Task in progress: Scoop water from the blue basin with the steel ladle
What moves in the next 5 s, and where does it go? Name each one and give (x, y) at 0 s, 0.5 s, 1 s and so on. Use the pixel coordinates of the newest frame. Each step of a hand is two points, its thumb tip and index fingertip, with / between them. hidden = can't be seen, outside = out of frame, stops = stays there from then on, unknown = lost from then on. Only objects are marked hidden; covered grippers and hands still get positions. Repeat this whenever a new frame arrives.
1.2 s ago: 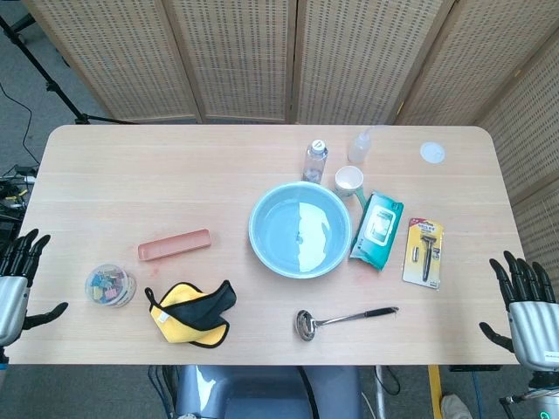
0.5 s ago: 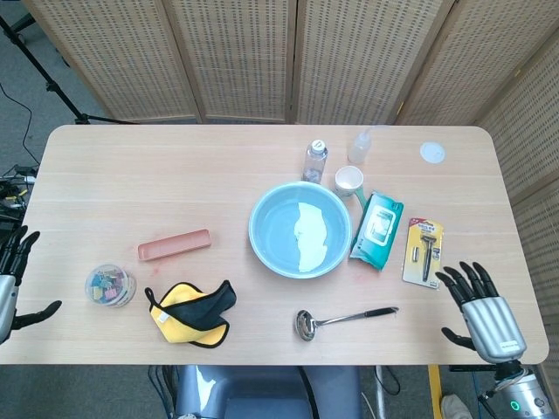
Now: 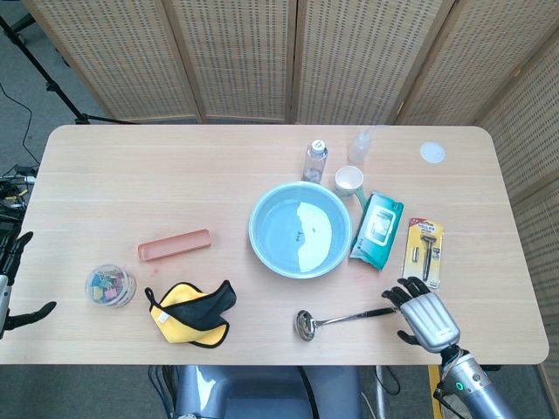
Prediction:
steel ladle with black handle: (341, 320) (341, 320) (341, 320) (341, 320) (341, 320) (341, 320) (341, 320) (341, 321) (344, 321) (350, 316) (349, 312)
right robot hand: (398, 333)/(383, 295) (376, 330)/(359, 298) (370, 334)/(351, 300) (362, 327)/(349, 303) (365, 320)/(355, 304) (370, 320)/(361, 305) (373, 319)/(366, 307) (374, 317)/(369, 309) (379, 315)/(374, 308) (386, 314)/(383, 306) (386, 311)/(384, 302)

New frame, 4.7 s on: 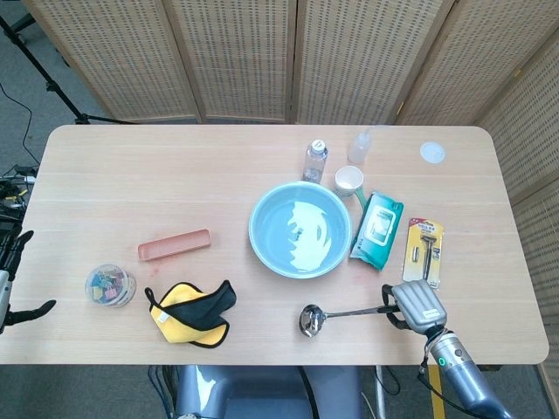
steel ladle with black handle: (353, 314) (346, 305) (338, 273) (329, 226) (327, 204) (331, 205) (334, 211) (336, 220) (338, 231) (340, 227) (344, 224)
right robot hand: (389, 313)/(387, 305) (384, 303)/(382, 295) (378, 270)/(375, 261) (367, 227)/(366, 216) (355, 209)/(355, 198) (352, 209)/(352, 198) (352, 214)/(352, 203) (354, 224)/(353, 212) (357, 234)/(357, 223) (362, 231)/(362, 219) (365, 229)/(365, 217)

